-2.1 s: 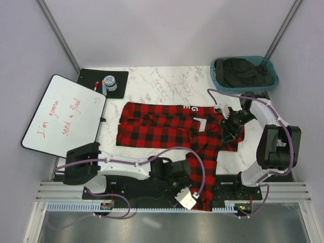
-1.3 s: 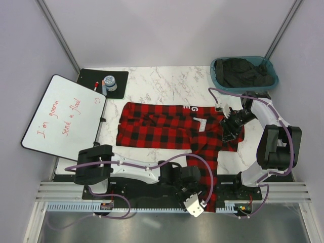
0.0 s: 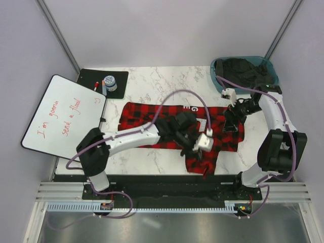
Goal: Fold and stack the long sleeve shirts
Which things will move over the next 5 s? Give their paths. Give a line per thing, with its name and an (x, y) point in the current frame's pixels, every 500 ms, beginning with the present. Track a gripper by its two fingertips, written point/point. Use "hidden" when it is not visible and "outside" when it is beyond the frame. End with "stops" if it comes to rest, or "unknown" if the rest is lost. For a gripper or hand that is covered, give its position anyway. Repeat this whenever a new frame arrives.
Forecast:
red and black plaid shirt: (182, 131) (181, 128) (181, 128) (182, 127) (185, 122) (184, 121) (181, 124) (179, 126) stops
robot's left gripper: (201, 161)/(201, 161) (200, 122)/(200, 122) (200, 117)/(200, 117) (201, 117)/(201, 117) (171, 95)/(174, 101) (143, 108)/(151, 117) (135, 108)/(145, 115) (129, 110)/(138, 113) (124, 111)/(133, 112) (122, 111)/(130, 111) (122, 115)/(128, 115)
robot's right gripper: (223, 130)/(228, 120) (225, 116)/(231, 103) (219, 139)/(222, 122) (211, 119)/(211, 115) (218, 77)/(218, 77) (203, 66)/(203, 66) (186, 78)/(186, 78) (166, 107)/(166, 107) (154, 106)/(154, 106) (146, 106)/(147, 106) (152, 126)/(158, 118)

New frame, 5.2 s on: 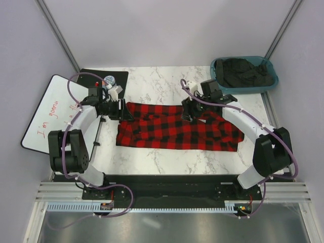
red and black plaid shirt: (179, 127) (179, 127) (179, 127) (179, 127) (179, 127) (179, 127) (172, 130) (154, 124) (150, 122) (169, 127) (172, 129)
robot's left gripper: (127, 118)/(133, 118) (131, 124)/(136, 125) (132, 126)/(136, 127) (135, 119)/(135, 119) (130, 120)/(133, 121) (141, 114)/(144, 116) (141, 125)/(142, 127) (130, 133)/(132, 135) (134, 138)/(136, 140) (165, 148)/(166, 150) (153, 125)/(158, 130)
robot's right gripper: (181, 118)/(188, 113) (207, 131)/(214, 127) (219, 135)/(225, 132) (224, 135)/(231, 133) (224, 135)/(230, 133) (224, 130)/(228, 128) (222, 129)/(225, 127) (190, 88)/(193, 85) (194, 82)/(197, 79) (206, 97)/(209, 95) (189, 106)/(191, 105)

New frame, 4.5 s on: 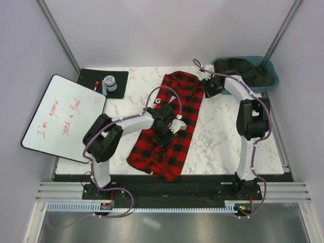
red and black plaid shirt: (170, 127) (172, 129) (173, 120) (173, 119) (173, 119) (174, 118) (174, 117) (174, 117) (175, 124) (176, 122) (176, 110)
robot's left gripper: (165, 148)/(166, 150) (153, 125)/(158, 130) (138, 119)/(148, 127) (144, 107)/(147, 124) (150, 150)/(144, 164) (159, 144)/(153, 157) (159, 144)/(154, 156) (161, 144)/(154, 156) (159, 163)/(159, 163) (157, 159)/(157, 159) (164, 117)/(164, 117)
robot's right gripper: (205, 97)/(209, 95) (189, 106)/(191, 105) (186, 92)/(190, 89) (190, 84)/(199, 66) (205, 164)/(199, 148) (190, 150)/(184, 139) (196, 156)/(187, 145) (189, 153)/(182, 145) (189, 160)/(189, 160) (193, 157)/(193, 157) (188, 117)/(188, 117)

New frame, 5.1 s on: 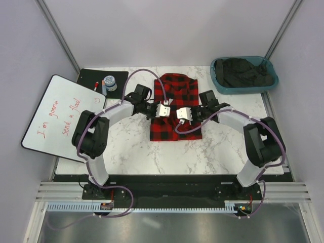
robot's left gripper: (164, 117)/(164, 117) (163, 116)/(163, 116) (162, 110)/(162, 116) (145, 95)/(150, 102) (150, 104)/(155, 110) (158, 101)/(163, 106) (175, 109)/(176, 110) (183, 107)/(185, 110) (154, 96)/(161, 102) (156, 107)/(160, 111) (162, 101)/(162, 101)
robot's right gripper: (188, 117)/(188, 117) (191, 116)/(191, 116) (192, 113)/(193, 110) (207, 106)/(211, 106) (188, 117)/(189, 116) (181, 111)/(183, 111) (181, 112)/(183, 112) (181, 112)/(183, 112) (185, 110)/(189, 110) (183, 121)/(187, 121) (184, 128)/(187, 127)

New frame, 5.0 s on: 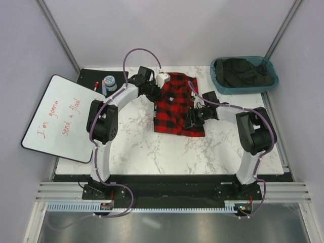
red and black plaid shirt: (178, 105) (178, 105) (178, 106) (177, 112) (176, 120) stops
robot's left gripper: (161, 101)/(161, 101) (155, 101)/(160, 106) (172, 119)/(176, 121) (160, 139)/(164, 138) (159, 131)/(163, 132) (159, 117)/(164, 122) (166, 121)/(167, 123) (174, 121)/(174, 121) (168, 116)/(170, 120) (151, 109)/(154, 115) (152, 120)/(154, 124)
robot's right gripper: (184, 128)/(187, 127) (184, 122)/(187, 122) (186, 119)/(188, 119) (184, 135)/(186, 136) (191, 133)/(193, 133) (195, 118)/(200, 117) (196, 121)/(196, 121) (200, 118)/(200, 118) (198, 122)/(200, 121) (187, 111)/(190, 109) (179, 130)/(180, 130)

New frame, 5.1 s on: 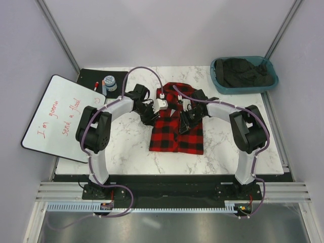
robot's left gripper: (154, 121)/(155, 125) (156, 121)/(156, 121) (157, 120)/(157, 120) (158, 111)/(157, 113) (149, 99)/(150, 104) (158, 130)/(161, 131) (155, 136)/(158, 134) (168, 147)/(170, 147) (159, 148)/(161, 147) (161, 150)/(163, 162) (168, 151)/(167, 162)
robot's right gripper: (180, 133)/(181, 132) (180, 133)/(181, 132) (180, 133)/(181, 132) (180, 133)/(181, 132) (180, 132)/(181, 131) (176, 125)/(178, 124) (174, 131)/(176, 130) (175, 145)/(177, 145) (183, 151)/(184, 151) (175, 126)/(176, 126) (172, 130)/(174, 130)

